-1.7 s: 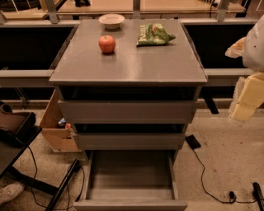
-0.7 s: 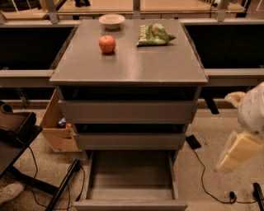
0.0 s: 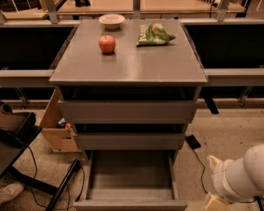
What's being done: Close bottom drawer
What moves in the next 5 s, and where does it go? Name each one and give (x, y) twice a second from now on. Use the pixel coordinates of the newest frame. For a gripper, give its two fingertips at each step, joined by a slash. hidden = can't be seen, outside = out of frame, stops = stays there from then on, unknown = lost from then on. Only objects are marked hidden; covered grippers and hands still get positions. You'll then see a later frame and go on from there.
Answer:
white robot gripper with yellow fingers: (208, 157)/(203, 209) (204, 167)/(198, 209) (194, 176)/(190, 209) (185, 184)/(181, 209) (182, 184)/(176, 209) (179, 186)/(172, 209) (176, 195)/(170, 209) (172, 202)/(167, 209) (165, 206)/(161, 209) (158, 209)/(156, 209) (152, 209)/(150, 209)

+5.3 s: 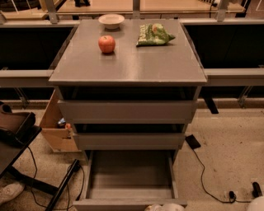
grey bottom drawer: (130, 181) (130, 181) (130, 180) (131, 176) (130, 172) (130, 170) (130, 167) (130, 163) (130, 162) stops
white robot gripper with yellow fingers: (147, 208)/(146, 209) (148, 207)/(147, 209) (145, 206)/(144, 209) (146, 202)/(145, 207) (143, 196)/(142, 202) (140, 187)/(139, 192) (139, 181)/(138, 186) (140, 176)/(139, 181) (139, 171)/(138, 176) (139, 170)/(138, 175) (139, 166)/(138, 183)

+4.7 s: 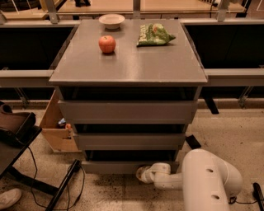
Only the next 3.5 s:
white robot gripper with yellow fingers: (139, 170)/(138, 175) (139, 164)/(138, 187) (139, 162)/(138, 190) (139, 164)/(138, 185) (139, 172)/(139, 177) (146, 166)/(145, 171) (141, 161)/(140, 166) (133, 163)/(132, 167)

